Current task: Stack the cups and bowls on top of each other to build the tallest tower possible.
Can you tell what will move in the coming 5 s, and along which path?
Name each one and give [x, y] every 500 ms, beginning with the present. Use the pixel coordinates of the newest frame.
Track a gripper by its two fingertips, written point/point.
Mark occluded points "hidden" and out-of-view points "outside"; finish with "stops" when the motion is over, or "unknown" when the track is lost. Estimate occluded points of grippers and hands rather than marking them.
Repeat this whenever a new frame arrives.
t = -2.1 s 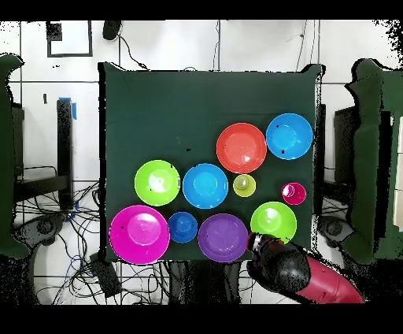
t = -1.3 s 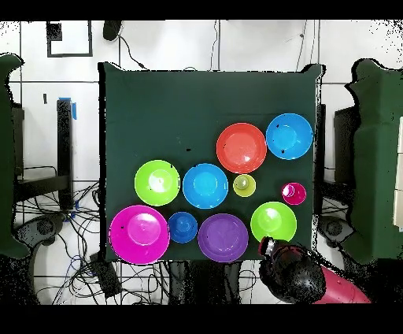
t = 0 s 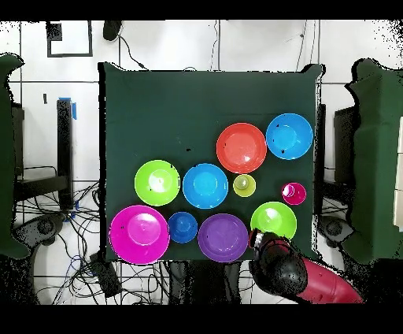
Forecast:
gripper: [259, 229]/[271, 232] [253, 230]/[265, 232] [249, 229]/[261, 231] [247, 228]/[259, 230] [243, 229]/[255, 231] [240, 230]/[251, 232] [237, 231]/[249, 233] [235, 233]/[247, 235] [232, 235]/[243, 237] stops

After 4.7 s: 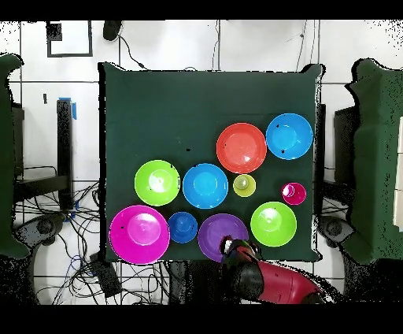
gripper: [232, 236]/[243, 240] [231, 237]/[242, 241] [228, 240]/[239, 242] [227, 240]/[239, 243] [227, 240]/[239, 243] [224, 244]/[235, 247] [220, 246]/[231, 248] [217, 249]/[228, 251] [215, 253]/[226, 256] [215, 255]/[226, 258] [219, 252]/[230, 254]

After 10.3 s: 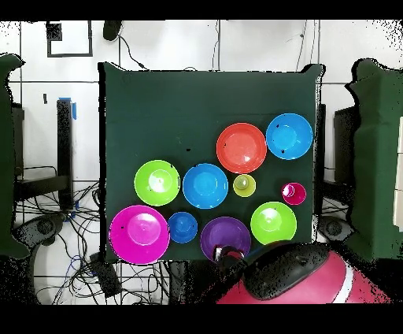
purple bowl: [225, 241] [225, 241] [225, 241] [225, 241] [225, 241] [225, 241] [225, 239] [225, 232] [224, 221] [224, 210] [223, 204]
light blue bowl: [205, 186] [205, 186] [205, 186] [205, 186] [205, 186] [205, 186] [205, 186] [205, 185] [204, 180] [201, 171] [199, 165]
gripper: [220, 245]/[231, 247] [220, 245]/[231, 247] [220, 245]/[231, 247] [220, 246]/[231, 247] [220, 246]/[231, 247] [220, 245]/[231, 247] [220, 244]/[231, 246] [219, 241]/[230, 242] [218, 232]/[229, 233] [220, 219]/[231, 220] [222, 206]/[233, 207]

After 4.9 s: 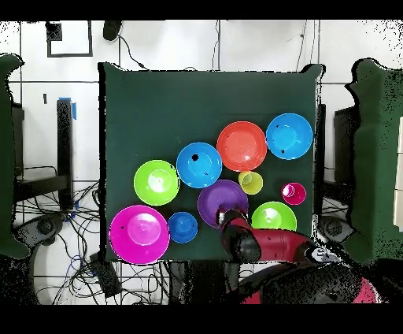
purple bowl: [223, 204] [225, 202] [226, 202] [227, 201] [226, 199] [225, 197] [221, 193] [215, 188] [212, 186] [211, 186] [208, 183]
light blue bowl: [199, 165] [199, 165] [199, 165] [199, 165] [198, 163] [197, 161] [194, 156] [190, 150] [188, 147] [187, 146] [186, 142]
gripper: [222, 206]/[233, 207] [222, 189]/[233, 189] [221, 186]/[232, 186] [220, 185]/[231, 184] [219, 183]/[230, 183] [217, 181]/[228, 181] [215, 178]/[226, 178] [206, 172]/[217, 172] [202, 169]/[213, 169] [202, 168]/[213, 168] [200, 165]/[211, 165]

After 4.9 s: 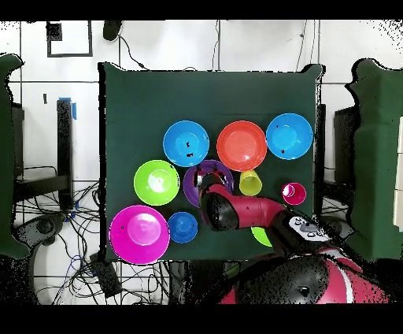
purple bowl: [208, 185] [205, 178] [203, 173] [201, 169] [200, 168] [199, 164] [198, 162] [196, 158] stops
light blue bowl: [186, 144] [183, 137] [181, 131] [180, 128] [179, 125] [176, 120] [176, 118] [173, 112] [170, 107] [168, 102] [171, 105]
red bowl: [242, 146] [241, 143] [241, 139] [241, 138] [241, 137] [241, 136] stops
gripper: [200, 165]/[211, 165] [198, 158]/[209, 158] [195, 152]/[207, 152] [194, 148]/[205, 149] [194, 146]/[205, 147] [191, 141]/[203, 142] [191, 138]/[202, 140] [190, 133]/[201, 135] [186, 125]/[198, 127] [186, 121]/[198, 124] [196, 150]/[207, 153]

